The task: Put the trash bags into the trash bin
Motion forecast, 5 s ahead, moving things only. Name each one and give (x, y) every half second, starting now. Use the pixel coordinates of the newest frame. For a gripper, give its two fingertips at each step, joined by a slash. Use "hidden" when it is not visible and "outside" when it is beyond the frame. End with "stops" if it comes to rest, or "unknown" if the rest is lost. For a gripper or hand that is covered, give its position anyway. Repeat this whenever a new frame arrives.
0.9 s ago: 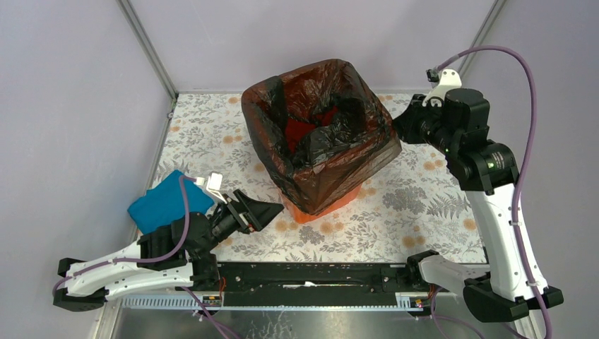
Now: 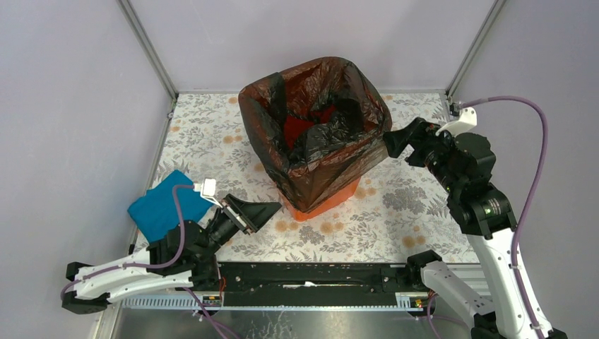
robot's left gripper: (273, 203)/(281, 203) (275, 203)/(279, 200) (282, 201)/(281, 198) (291, 203)/(292, 201) (288, 202)/(287, 199) (289, 202)/(288, 199) (284, 200)/(281, 198) (280, 200)/(278, 196) (286, 201)/(287, 198) (292, 203)/(293, 203) (290, 209)/(290, 208)
robot's right gripper: (384, 133)/(409, 138) (385, 102)/(404, 110) (403, 100)/(395, 116) (391, 110)/(381, 121) (391, 114)/(385, 118) (390, 117)/(390, 117) (384, 131)/(384, 131) (376, 144)/(376, 144) (370, 157)/(370, 157) (376, 150)/(376, 150) (371, 161)/(372, 161)

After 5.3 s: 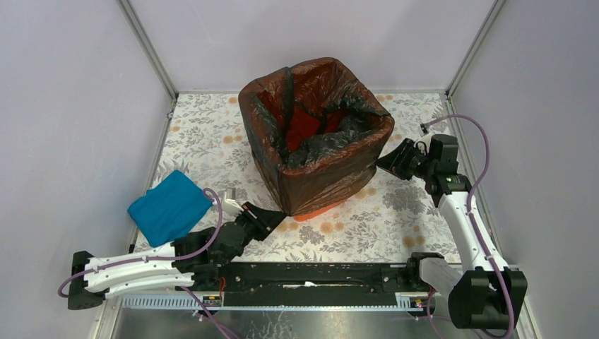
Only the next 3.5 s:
dark translucent trash bag: (315, 135) (315, 135) (315, 135) (314, 137) (307, 149) (301, 158) stops
orange trash bin: (315, 139) (315, 139) (315, 139) (314, 140) (307, 151) (301, 159) stops
robot's left gripper: (284, 214)/(285, 212) (266, 218)/(278, 212) (260, 216)/(276, 212) (258, 212)/(272, 210) (231, 208)/(242, 204) (209, 198)/(217, 194) (200, 173)/(208, 174) (224, 107)/(249, 120)
robot's right gripper: (375, 162)/(379, 164) (382, 123)/(399, 136) (347, 94)/(356, 105) (318, 108)/(322, 118) (328, 129)/(331, 139) (334, 148)/(339, 158) (374, 143)/(397, 152) (422, 113)/(455, 113)

